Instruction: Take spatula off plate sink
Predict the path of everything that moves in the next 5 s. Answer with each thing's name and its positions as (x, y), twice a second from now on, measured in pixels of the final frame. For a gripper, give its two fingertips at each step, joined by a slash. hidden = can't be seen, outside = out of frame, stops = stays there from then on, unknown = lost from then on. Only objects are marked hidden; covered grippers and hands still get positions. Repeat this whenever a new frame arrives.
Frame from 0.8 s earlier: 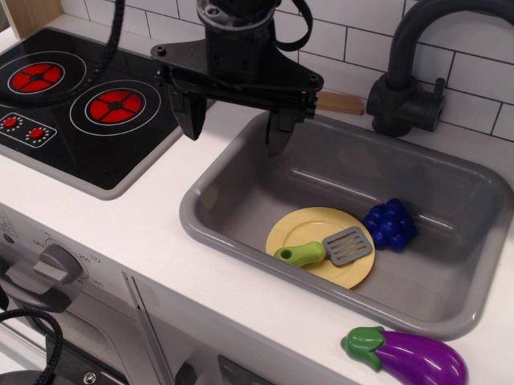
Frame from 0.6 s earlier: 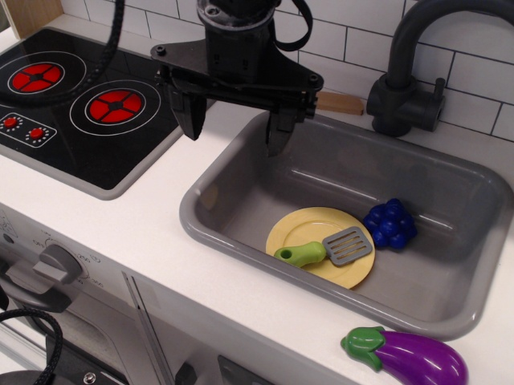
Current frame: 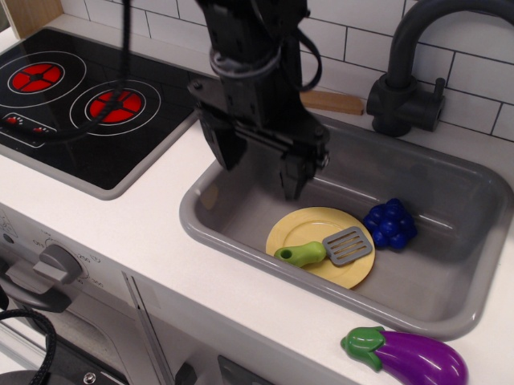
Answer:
green-handled gray spatula: (328, 249) (328, 249) (328, 249) (328, 249) (328, 249) (327, 245) (317, 239) (298, 209) (279, 192) (275, 203) (275, 206)
black robot gripper: (227, 169)/(290, 199) (244, 203)/(299, 239) (257, 225)/(307, 265) (260, 237)/(310, 272) (263, 248)/(314, 278) (281, 257)/(311, 275) (282, 257)/(308, 274) (265, 225)/(292, 241) (249, 206)/(275, 222) (235, 206)/(272, 225) (224, 188)/(280, 213)

